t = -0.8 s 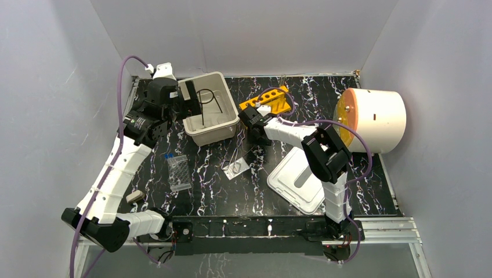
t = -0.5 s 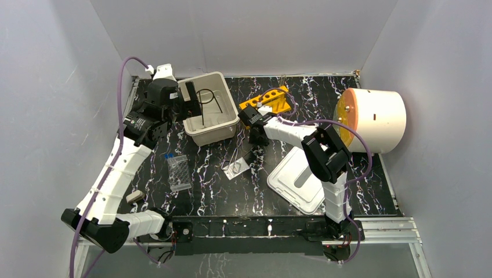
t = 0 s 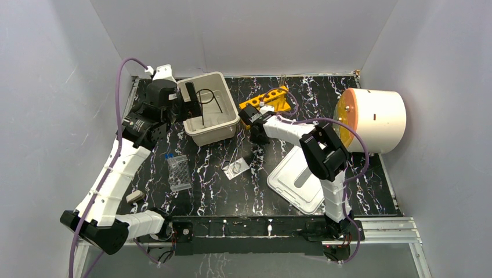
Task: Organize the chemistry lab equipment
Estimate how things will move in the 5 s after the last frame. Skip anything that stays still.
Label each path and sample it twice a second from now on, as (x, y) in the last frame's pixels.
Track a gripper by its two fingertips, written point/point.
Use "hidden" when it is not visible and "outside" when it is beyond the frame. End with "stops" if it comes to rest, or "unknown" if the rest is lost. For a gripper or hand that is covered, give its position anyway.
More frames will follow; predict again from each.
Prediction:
test tube brush with tan bristles: (252, 151) (265, 132) (242, 102) (217, 78) (193, 83) (192, 97) (192, 112) (195, 117) stops
robot's left gripper: (173, 110)/(199, 105) (175, 110)/(201, 105) (165, 108)/(192, 103) (162, 109)/(190, 102) (156, 113)/(184, 105) (148, 114)/(176, 105) (148, 114)/(176, 105) (149, 113)/(177, 104) (157, 111)/(185, 103) (165, 112)/(192, 105) (166, 111)/(193, 104)
robot's right gripper: (261, 142)/(261, 142) (269, 124)/(269, 124) (249, 106)/(249, 106) (216, 88)/(216, 88) (191, 92)/(191, 92) (194, 107)/(194, 107) (193, 120)/(196, 119) (191, 113)/(195, 113) (213, 95)/(224, 94) (250, 122)/(263, 123) (242, 126)/(253, 129)

